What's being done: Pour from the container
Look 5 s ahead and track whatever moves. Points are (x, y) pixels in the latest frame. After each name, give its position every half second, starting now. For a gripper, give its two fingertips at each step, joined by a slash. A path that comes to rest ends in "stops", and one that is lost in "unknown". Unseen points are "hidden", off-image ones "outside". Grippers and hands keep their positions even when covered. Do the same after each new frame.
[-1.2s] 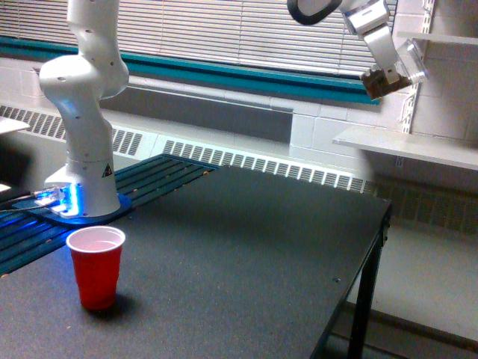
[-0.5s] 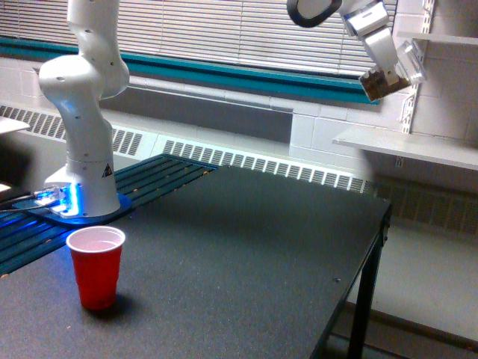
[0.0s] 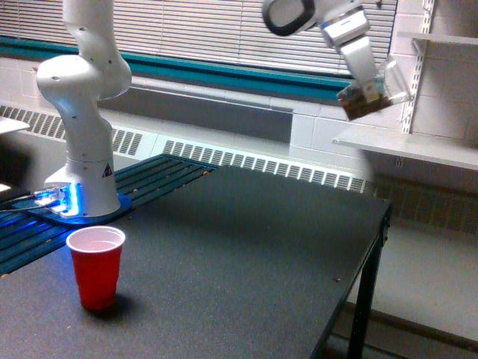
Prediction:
clear plastic jar: (374, 89) (322, 101) (258, 113) (199, 132) (140, 143) (107, 153) (74, 159) (49, 168) (43, 174) (43, 178) (46, 181)
gripper: (372, 96)/(372, 95) (319, 108)/(320, 108) (257, 119)/(258, 118) (197, 142)/(198, 142) (143, 150)/(145, 150) (106, 159)/(109, 159) (72, 165)/(76, 164) (46, 173)/(50, 173) (38, 179)/(42, 178) (38, 182)/(42, 182) (42, 184)/(45, 184)

